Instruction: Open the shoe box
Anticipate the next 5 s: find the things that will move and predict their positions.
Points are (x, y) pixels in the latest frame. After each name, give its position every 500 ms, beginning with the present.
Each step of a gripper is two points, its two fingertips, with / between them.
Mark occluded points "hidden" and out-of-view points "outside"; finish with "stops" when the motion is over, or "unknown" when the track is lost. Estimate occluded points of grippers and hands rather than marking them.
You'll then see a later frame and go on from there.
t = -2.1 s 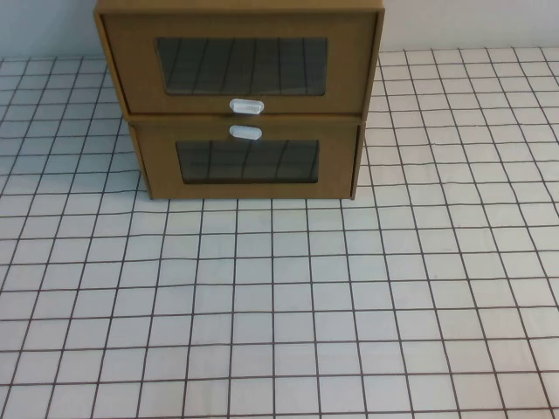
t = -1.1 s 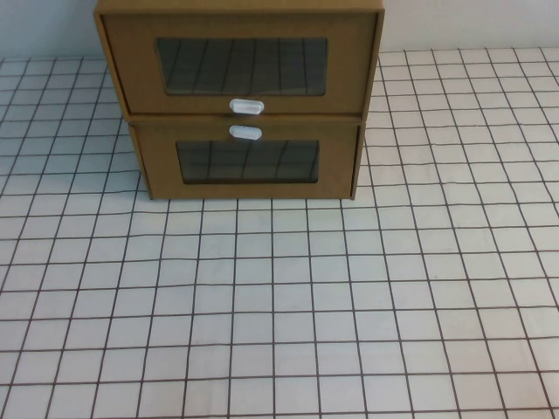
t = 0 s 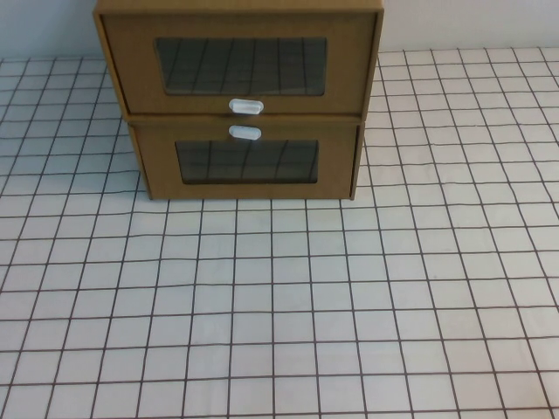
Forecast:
right gripper: outside outside outside outside outside outside outside outside outside (368, 214)/(382, 254) (320, 180)/(327, 217)

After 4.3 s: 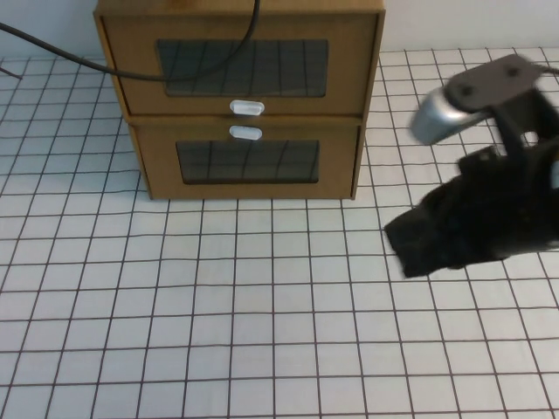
brown cardboard shoe box drawer: (242, 63) (243, 65) (243, 67) (244, 69) (244, 72) (244, 74) (245, 75) (245, 75) (245, 75) (245, 75) (248, 84)
left gripper: outside outside outside (206, 2)/(201, 0) (209, 5)/(207, 1) (213, 8)/(213, 1) (214, 9)/(215, 2) (215, 10)/(215, 2) (216, 11)/(217, 3) (218, 12)/(219, 4) (222, 10)/(223, 3)
right gripper: (387, 228)/(404, 269) (339, 193)/(349, 232) (291, 159)/(293, 194) (244, 125)/(238, 157) (248, 121)/(242, 153) (252, 118)/(245, 148) (251, 115)/(245, 144) (248, 112)/(243, 140) (246, 111)/(243, 135) (246, 112)/(245, 127) (248, 129)/(247, 142)

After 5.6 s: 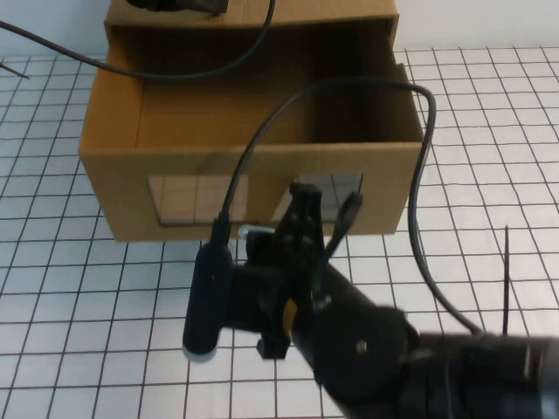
brown cardboard shoe box drawer: (249, 130) (242, 139) stops
right gripper: (255, 231)/(253, 244) (257, 263)/(252, 284) (384, 157)/(346, 234) outside outside outside outside outside outside outside outside

